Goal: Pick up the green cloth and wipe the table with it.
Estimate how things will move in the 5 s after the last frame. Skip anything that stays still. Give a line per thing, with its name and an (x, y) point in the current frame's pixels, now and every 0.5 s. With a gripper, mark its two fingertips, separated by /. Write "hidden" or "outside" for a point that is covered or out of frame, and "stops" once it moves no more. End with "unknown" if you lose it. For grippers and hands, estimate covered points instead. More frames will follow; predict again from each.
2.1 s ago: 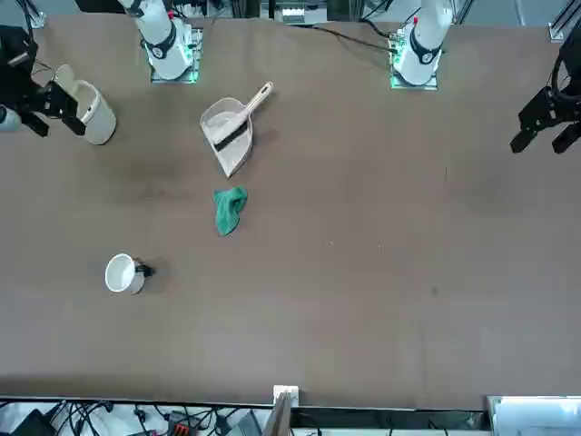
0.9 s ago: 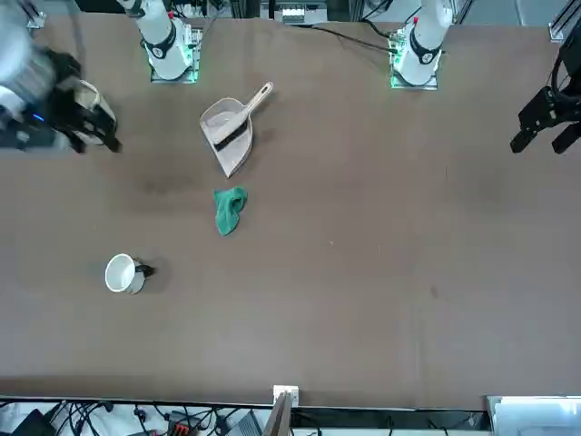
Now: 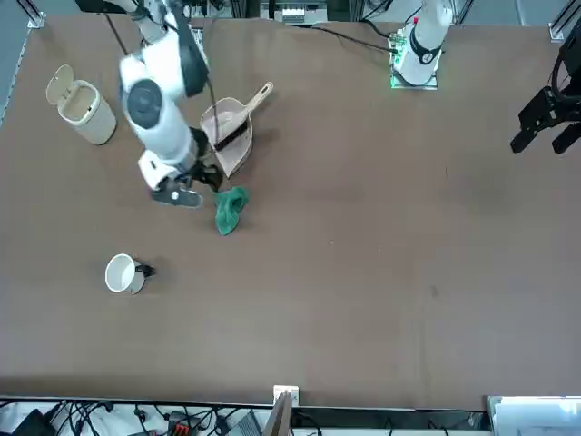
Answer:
green cloth: (229, 209) (229, 209) (229, 209) (229, 209) (229, 210) (230, 210) (225, 211) (204, 212) (169, 206) (138, 199) (136, 192)
left gripper: (192, 191)/(218, 190) (204, 194)/(227, 193) (216, 198)/(236, 196) (224, 199)/(241, 199) (228, 197)/(242, 201) (231, 197)/(241, 203) (228, 199)/(233, 201) (204, 200)/(210, 203) (165, 195)/(170, 199) (131, 190)/(136, 194) (131, 183)/(136, 187)

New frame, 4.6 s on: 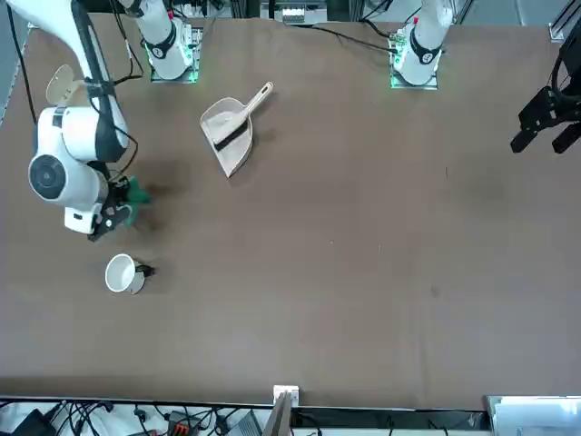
green cloth: (133, 198) (136, 190) (153, 186) (184, 190) (199, 195) (185, 195) (149, 194) (125, 193) (141, 192) (176, 191) (199, 190)
left gripper: (125, 189)/(130, 193) (133, 181)/(138, 185) (157, 179)/(161, 182) (192, 185)/(196, 187) (202, 188)/(206, 191) (183, 189)/(187, 192) (150, 189)/(155, 193) (128, 188)/(132, 192) (142, 188)/(147, 191) (178, 187)/(183, 190) (202, 187)/(206, 189)

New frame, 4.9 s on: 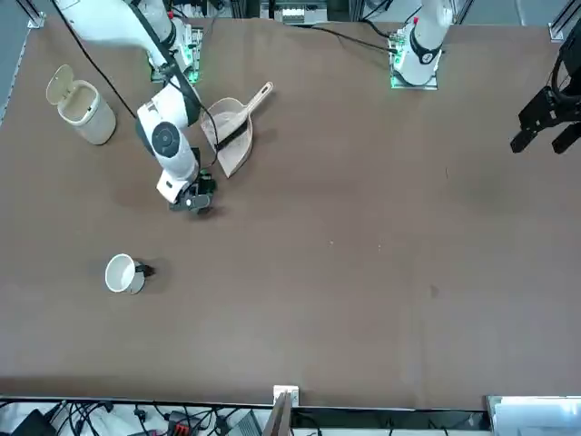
green cloth: (202, 190) (190, 192) (178, 194) (174, 198) (195, 208) (212, 215) (222, 214) (225, 212) stops
left gripper: (205, 186)/(210, 189) (192, 188)/(197, 191) (179, 190)/(184, 192) (176, 193)/(180, 195) (198, 199)/(203, 202) (213, 202)/(218, 205) (222, 202)/(229, 203) (220, 204)/(232, 203) (218, 205)/(235, 203) (181, 218)/(202, 213) (122, 223)/(150, 218)

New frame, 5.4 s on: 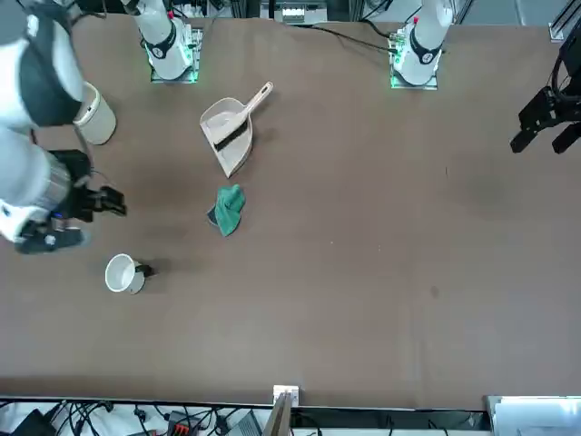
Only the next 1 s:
left gripper: (91, 221)/(124, 213) (58, 206)/(94, 204) (53, 177)/(90, 177)

